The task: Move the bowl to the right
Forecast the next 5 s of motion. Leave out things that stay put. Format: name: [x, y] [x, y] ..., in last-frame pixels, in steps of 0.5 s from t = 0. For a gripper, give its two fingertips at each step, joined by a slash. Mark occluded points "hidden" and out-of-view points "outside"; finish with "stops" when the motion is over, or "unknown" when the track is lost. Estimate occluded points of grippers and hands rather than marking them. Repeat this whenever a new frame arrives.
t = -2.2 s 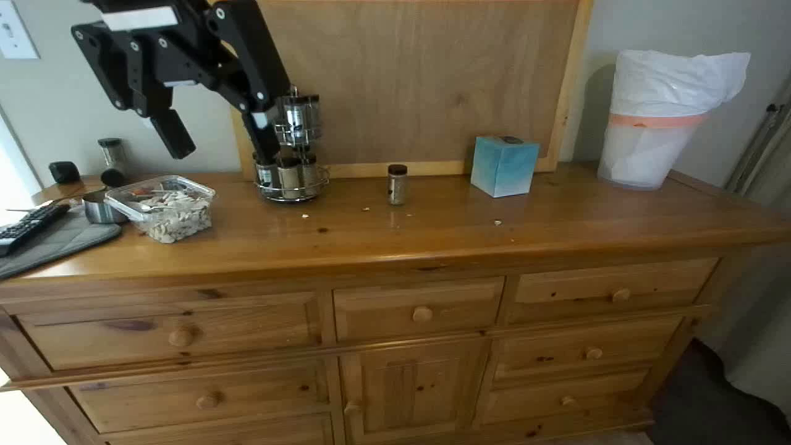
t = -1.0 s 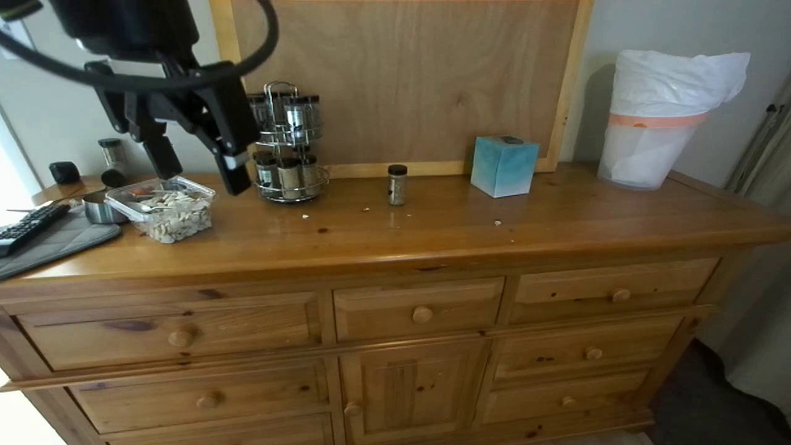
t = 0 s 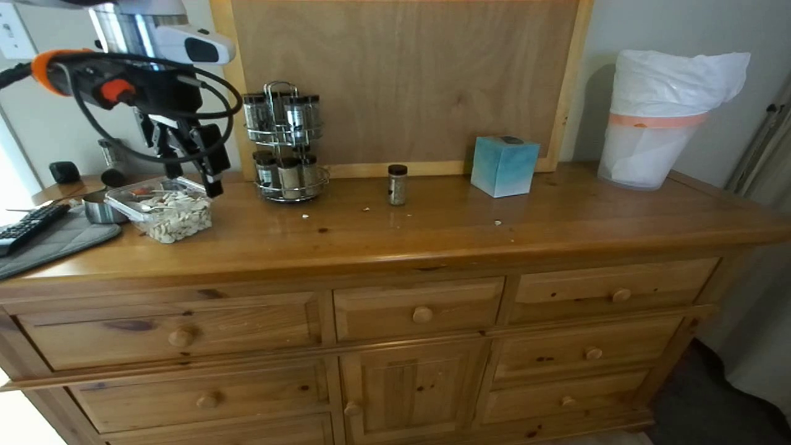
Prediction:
gripper: [217, 194]/[181, 178] [208, 205]/[175, 190] [212, 205]/[180, 189] [206, 208]/[174, 191] [196, 216]/[170, 200] [195, 214]/[182, 207] [191, 208]/[179, 201] [186, 211]/[176, 205] [188, 218]/[179, 212] [186, 213]/[185, 213] [197, 199]/[196, 198]

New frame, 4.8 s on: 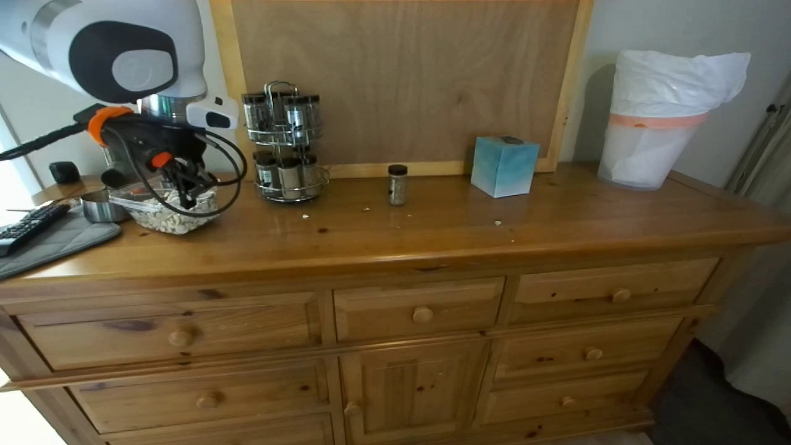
clear plastic bowl of seeds: [166, 204] [180, 197] [189, 196] [194, 193] [208, 182] [227, 173] [255, 171] [273, 175] [300, 178] [370, 183] [433, 171]
gripper: [191, 207]/[190, 206] [202, 189]/[201, 188] [204, 195]/[203, 194] [211, 191]/[210, 190] [224, 176]/[222, 175] [244, 168]/[243, 166] [263, 167]/[262, 165] [275, 173]/[274, 171] [282, 177]/[282, 175] [371, 181]/[371, 180] [436, 166]/[436, 165]

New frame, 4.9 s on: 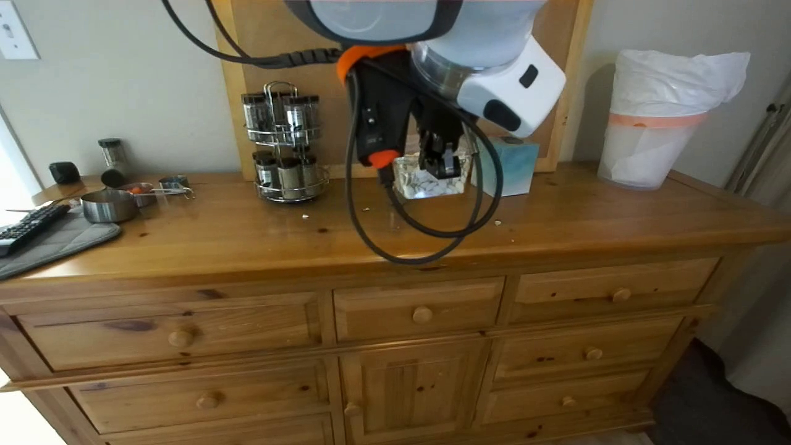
clear plastic bowl of seeds: [428, 169] [467, 179] [472, 187] [469, 189] [465, 191] [462, 193] [464, 193] [466, 195] stops
gripper: [428, 167]/[428, 166] [473, 179]/[472, 177] [481, 190]/[480, 189] [472, 195]/[472, 193] [469, 194]/[468, 192] [467, 199]/[467, 198] [469, 200]/[468, 199] [471, 204]/[470, 203] [477, 206]/[474, 201] [483, 203]/[470, 183] [483, 165]/[453, 141]

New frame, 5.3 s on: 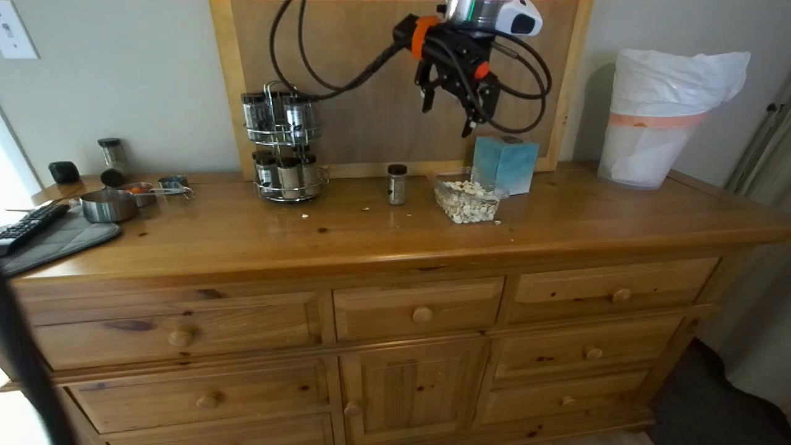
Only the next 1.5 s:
gripper: [466, 136]/[430, 114] [425, 116]/[378, 99] [379, 84]/[319, 72] [294, 80]/[220, 64]

